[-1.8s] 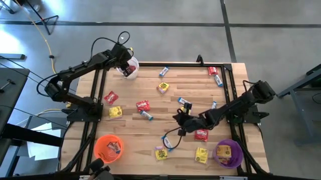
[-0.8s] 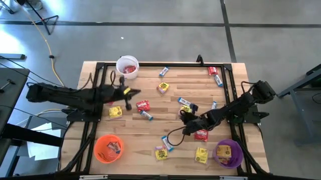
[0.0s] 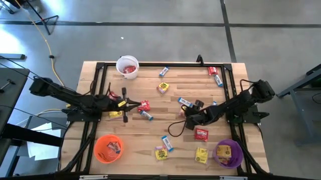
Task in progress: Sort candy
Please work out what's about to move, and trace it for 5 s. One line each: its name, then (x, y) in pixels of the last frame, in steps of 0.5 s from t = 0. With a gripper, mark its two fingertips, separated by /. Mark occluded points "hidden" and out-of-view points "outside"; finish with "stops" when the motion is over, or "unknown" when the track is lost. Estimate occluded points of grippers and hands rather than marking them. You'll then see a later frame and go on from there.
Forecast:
yellow candy packet: (185, 111) hidden hidden hidden hidden hidden hidden hidden (232, 151) stops
robot's right gripper: (186, 116)/(188, 110) (188, 112)/(188, 112) (188, 126)/(188, 126) (224, 144)/(224, 144) (235, 153)/(235, 153) (235, 153)/(235, 152) (232, 153)/(235, 150) (206, 119)/(206, 119) (186, 105)/(186, 105) (172, 95)/(172, 95) (169, 74)/(169, 74)

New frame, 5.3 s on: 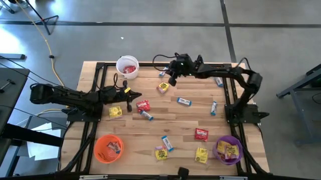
blue and white candy bar: (164, 71) (164, 71) (164, 71) (163, 72) (163, 72) (164, 71) hidden hidden (170, 71) (170, 75) (171, 79)
robot's right gripper: (166, 72)/(166, 71) (165, 75)/(165, 71) (167, 68)/(170, 64) (167, 70)/(170, 67) (166, 67)/(166, 67) (166, 71)/(166, 71) (164, 72)/(168, 69) (166, 73)/(167, 72) (174, 75)/(174, 75) (175, 80)/(175, 80) (177, 83)/(178, 80)

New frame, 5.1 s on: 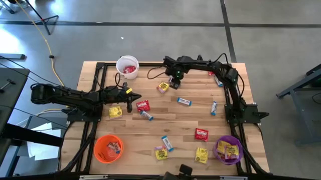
blue and white candy bar: (171, 80) (172, 81) (173, 78) (155, 100) (138, 120) (128, 128) (117, 137) (113, 142) (113, 144) stops
robot's left gripper: (141, 96)/(141, 96) (141, 96)/(141, 96) (141, 94)/(141, 94) (138, 90)/(138, 90) stops
robot's right gripper: (176, 82)/(177, 79) (175, 87)/(176, 83) (177, 82)/(178, 81) (156, 102)/(156, 102) (136, 122)/(136, 122) (122, 136)/(122, 136) (115, 141)/(115, 141) (115, 143)/(115, 143) (115, 145)/(115, 144) stops

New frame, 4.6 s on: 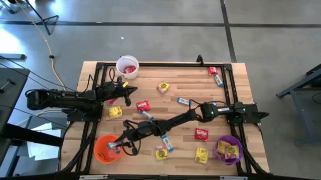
red candy packet: (111, 98) (111, 98) (111, 98) (111, 98) (111, 98) (111, 98) (111, 98) (111, 98) (109, 97) (117, 90) (131, 78)
robot's left gripper: (137, 88)/(137, 88) (137, 88)/(137, 88) (138, 89)/(138, 89) (138, 89)/(138, 89) (138, 93)/(138, 93) (130, 94)/(130, 94) (122, 95)/(122, 95) (117, 95)/(118, 99) (112, 95)/(113, 99) (115, 95)/(115, 95) (135, 78)/(135, 78)
robot's right gripper: (116, 146)/(115, 142) (117, 145)/(116, 141) (129, 133)/(129, 133) (157, 112)/(157, 112) (169, 98)/(169, 98) (172, 88)/(172, 88) stops

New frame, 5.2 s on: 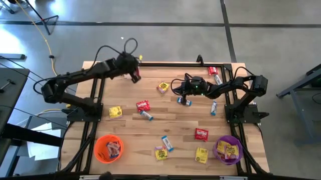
red candy packet: (137, 73) (132, 69) hidden hidden (131, 69) stops
yellow candy packet: (163, 87) (163, 87) (163, 87) (163, 87) (163, 87) (163, 88) (162, 88) (162, 89) (161, 89) (160, 89) (157, 92)
robot's left gripper: (137, 66)/(137, 66) (131, 62)/(131, 63) (134, 62)/(137, 65) (135, 61)/(138, 65) (138, 72)/(139, 75) (137, 75)/(139, 79) (137, 77)/(139, 81) stops
robot's right gripper: (173, 90)/(173, 90) (173, 90)/(173, 90) (172, 89)/(173, 87) (167, 88)/(170, 83) (166, 86)/(170, 82) (167, 87)/(170, 84) (167, 85)/(167, 85) (167, 87)/(168, 86) (164, 86)/(168, 83) (161, 87)/(165, 85) (161, 87)/(162, 87)

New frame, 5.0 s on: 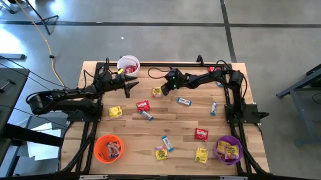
yellow candy packet: (157, 92) (156, 93) (156, 93) (156, 93) (156, 92) hidden hidden hidden hidden hidden (221, 148)
robot's right gripper: (161, 87)/(162, 87) (166, 88)/(166, 88) (157, 97)/(159, 90) (158, 99)/(159, 93) (159, 95)/(159, 95) (172, 103)/(173, 103) (212, 134)/(212, 134) (229, 144)/(229, 144) (225, 149)/(225, 149) (226, 149)/(230, 145) (227, 135)/(228, 135)

